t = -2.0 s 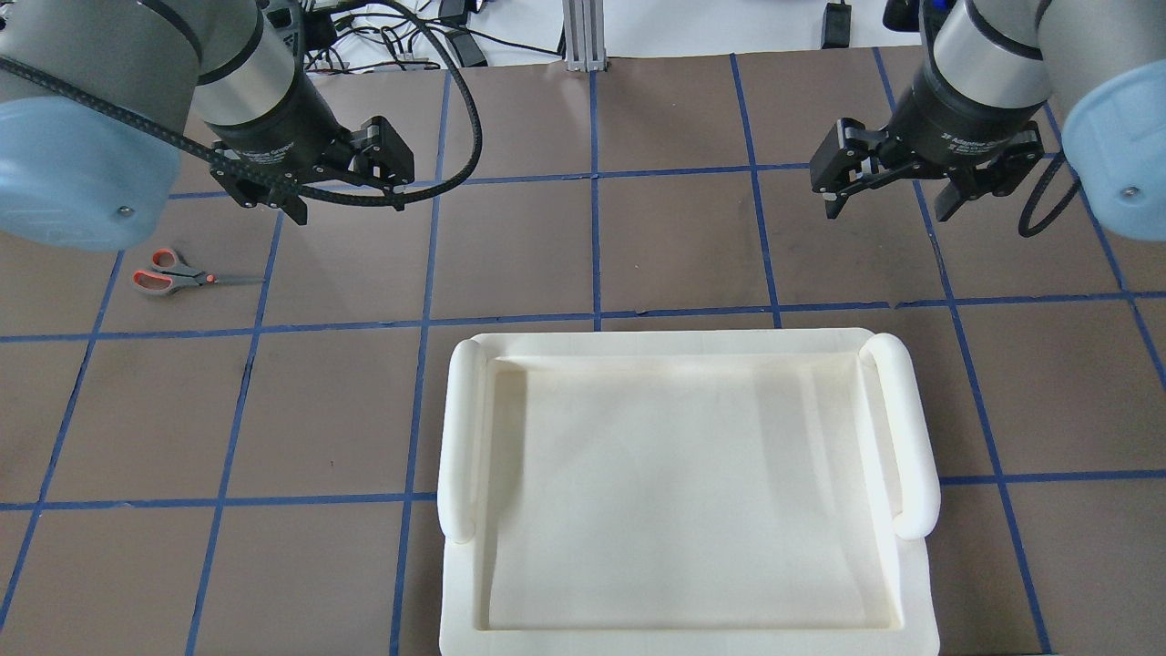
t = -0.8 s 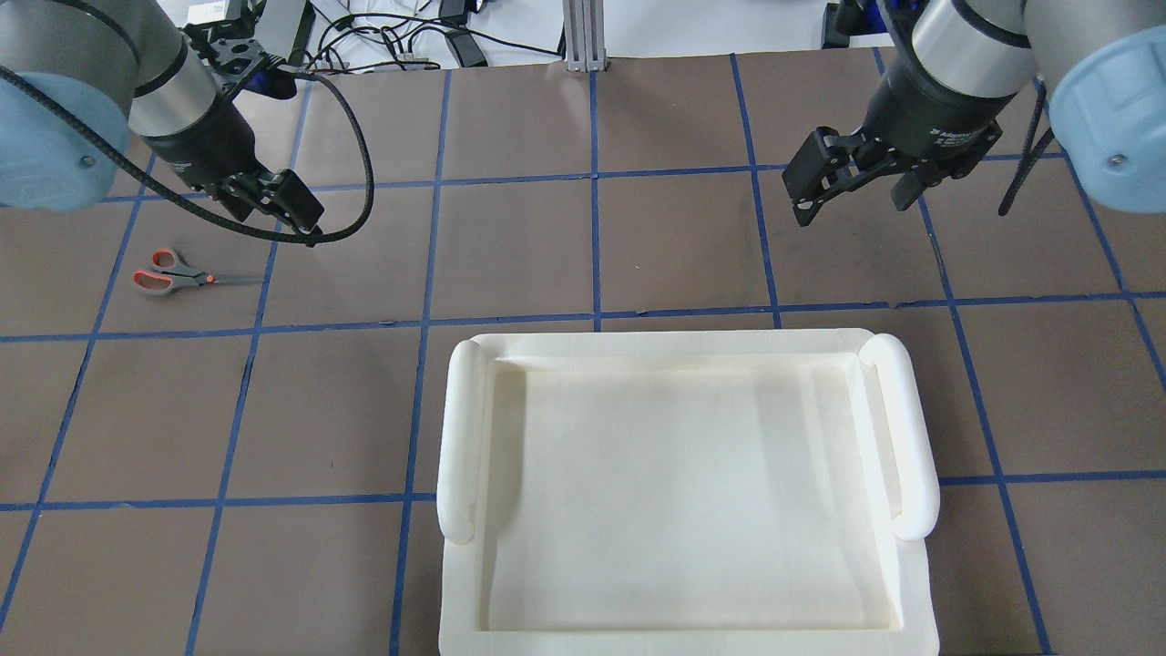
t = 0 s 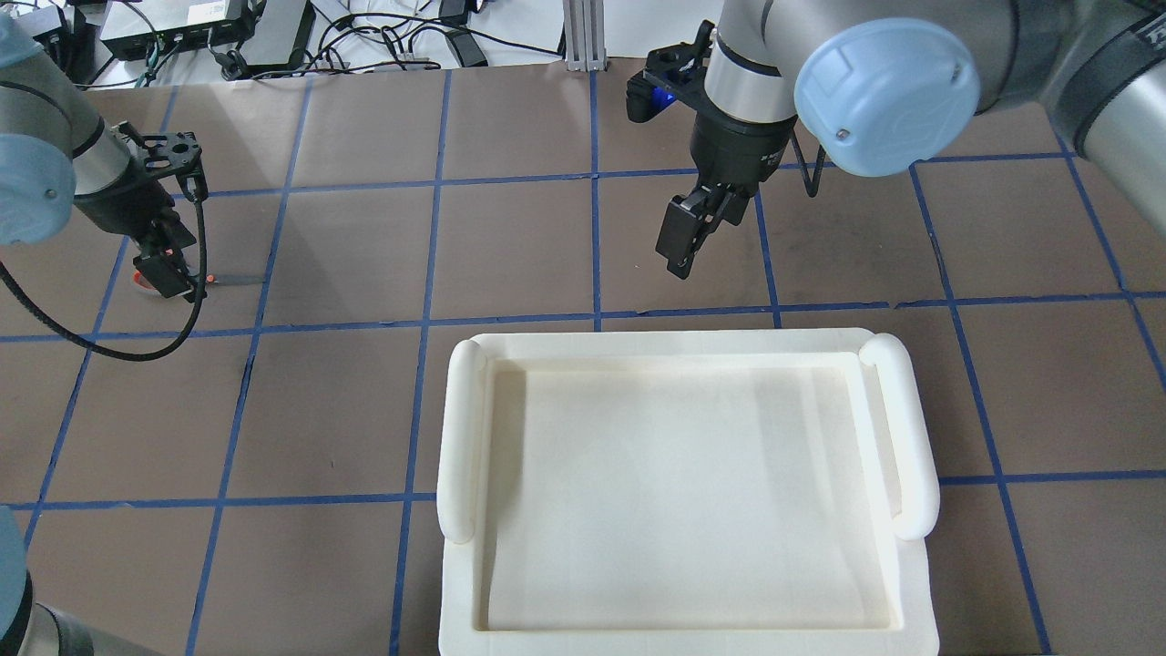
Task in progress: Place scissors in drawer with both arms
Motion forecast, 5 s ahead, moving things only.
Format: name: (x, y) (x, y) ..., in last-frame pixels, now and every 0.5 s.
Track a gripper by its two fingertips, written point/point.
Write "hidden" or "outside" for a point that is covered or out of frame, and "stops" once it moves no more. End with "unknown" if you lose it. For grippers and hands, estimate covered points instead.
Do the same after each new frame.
robot's left gripper: (193, 247)/(204, 296) (179, 247)/(176, 302) (179, 235)/(165, 289) (198, 242)/(182, 292) (187, 251)/(177, 298) (191, 255)/(184, 298) (198, 260)/(190, 300) (198, 273)/(193, 294) (193, 269)/(189, 288) (189, 262)/(185, 282) (219, 244)/(215, 264)
robot's right gripper: (681, 269)/(731, 221) (663, 311)/(684, 254) (655, 311)/(661, 259) (664, 328)/(658, 284) (662, 331)/(654, 290) (656, 335)/(649, 296) (653, 353)/(644, 314) (658, 365)/(649, 330) (658, 370)/(649, 336) (656, 362)/(649, 334) (652, 339)/(646, 316)

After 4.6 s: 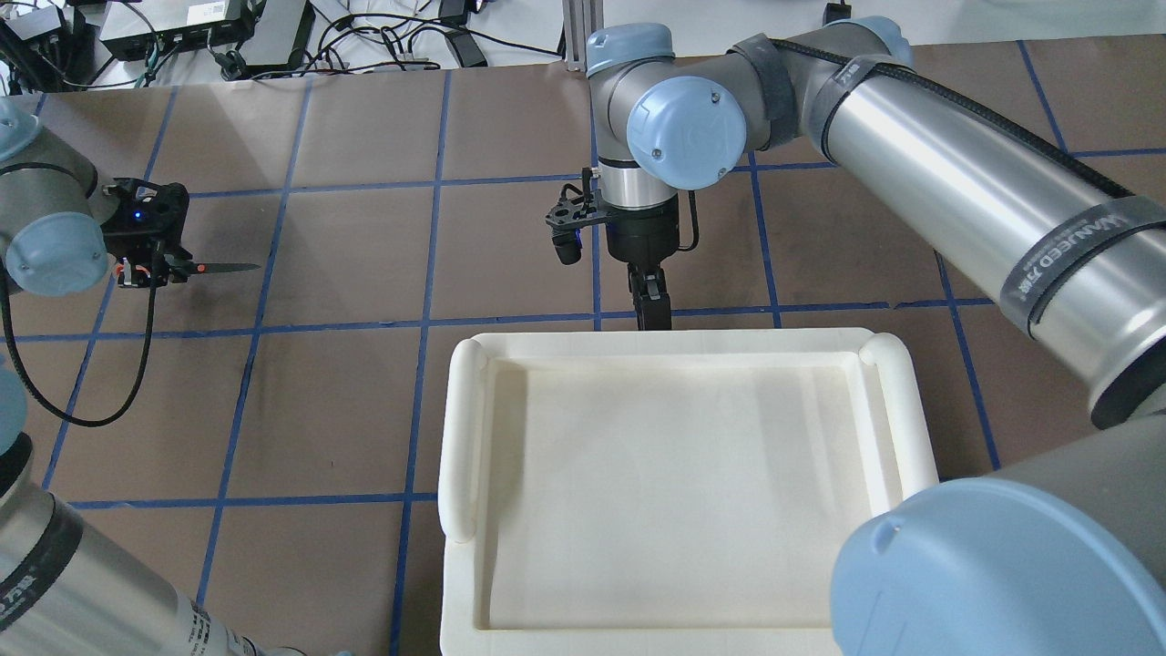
orange-handled scissors: (179, 268) (208, 252) (238, 236) (261, 222) (264, 211) (283, 203) (315, 198) (346, 197) (401, 203) (520, 246) (569, 267)
wooden drawer with white handle: hidden hidden (650, 370) (648, 343) (647, 321) (644, 307) stops
white plastic tray: (687, 496) (686, 488) (685, 480) (681, 468) (682, 467) (683, 476) (685, 482) (687, 494) stops
robot's left gripper: (190, 260)/(186, 280) (227, 240)/(224, 260) (247, 230)/(246, 250) (273, 214)/(275, 234) (271, 202)/(273, 222) (291, 195)/(296, 214) (324, 191)/(330, 211) (351, 185)/(357, 205) (406, 192)/(413, 213) (534, 237)/(541, 260) (590, 257)/(594, 281)
robot's right gripper: (656, 359)/(649, 333) (651, 334)/(645, 310) (647, 307)/(641, 284) (646, 283)/(640, 260) (643, 261)/(637, 239) (640, 247)/(634, 224) (639, 243)/(633, 219) (646, 228)/(637, 188) (707, 167)/(700, 110) (790, 181)/(822, 120) (799, 186)/(884, 159)

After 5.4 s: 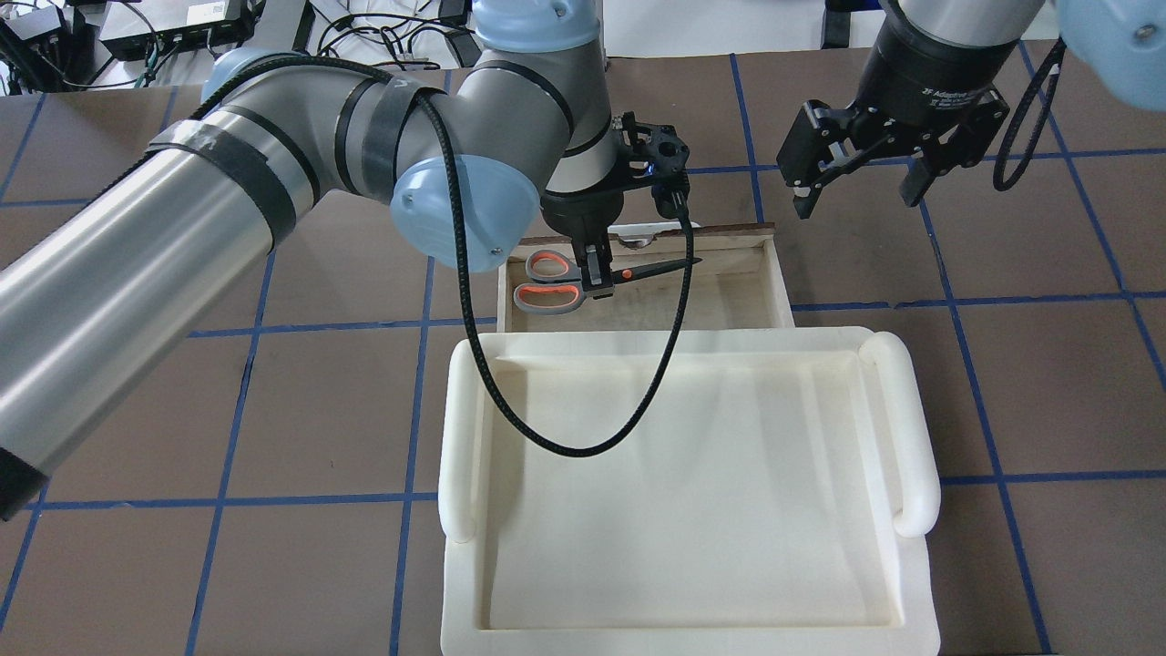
orange-handled scissors: (594, 281) (609, 295) (623, 309) (627, 324) stops
robot's left gripper: (601, 271)/(605, 294) (624, 291)/(627, 314) (629, 301)/(632, 323) (629, 323)/(632, 345) (629, 312)/(635, 354) (624, 274)/(635, 342) (544, 227)/(562, 296) (346, 178)/(397, 223) (220, 196)/(297, 204) (191, 196)/(277, 190) (183, 177)/(272, 171)
robot's right gripper: (804, 210)/(902, 200) (808, 213)/(909, 204) (809, 211)/(911, 203) (809, 210)/(911, 201) (811, 210)/(913, 200) (812, 210)/(914, 200) (810, 204)/(912, 195) (818, 183)/(921, 174) stops

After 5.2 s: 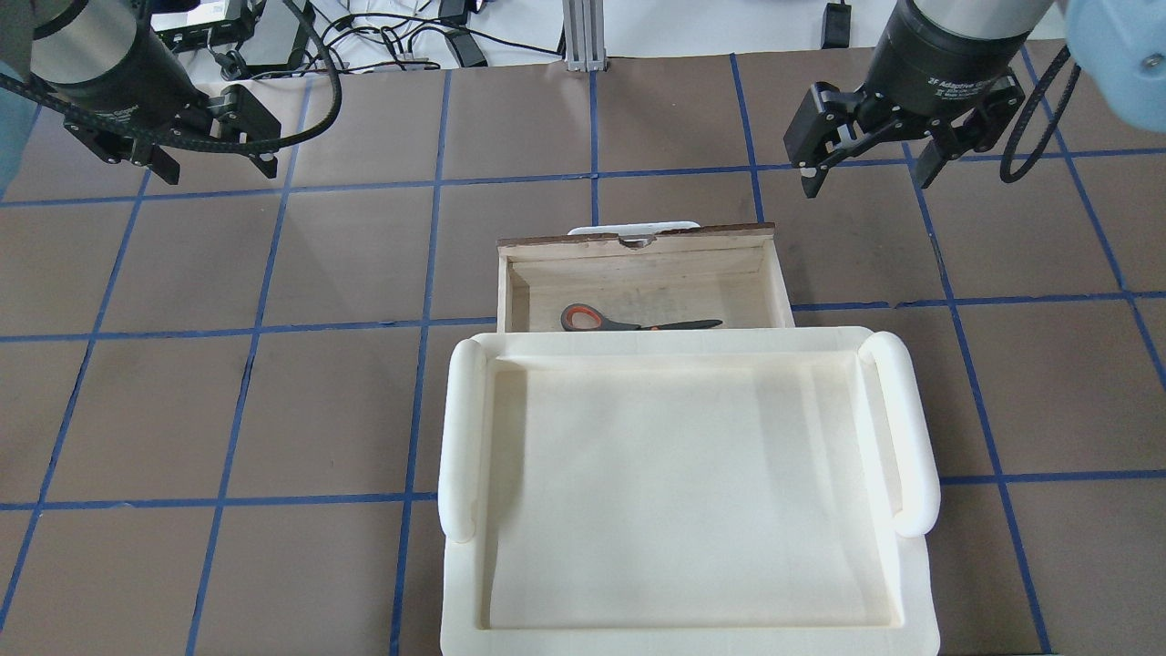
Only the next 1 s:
robot's left gripper: (183, 178)/(272, 171) (221, 186)/(310, 180) (267, 213)/(363, 213)

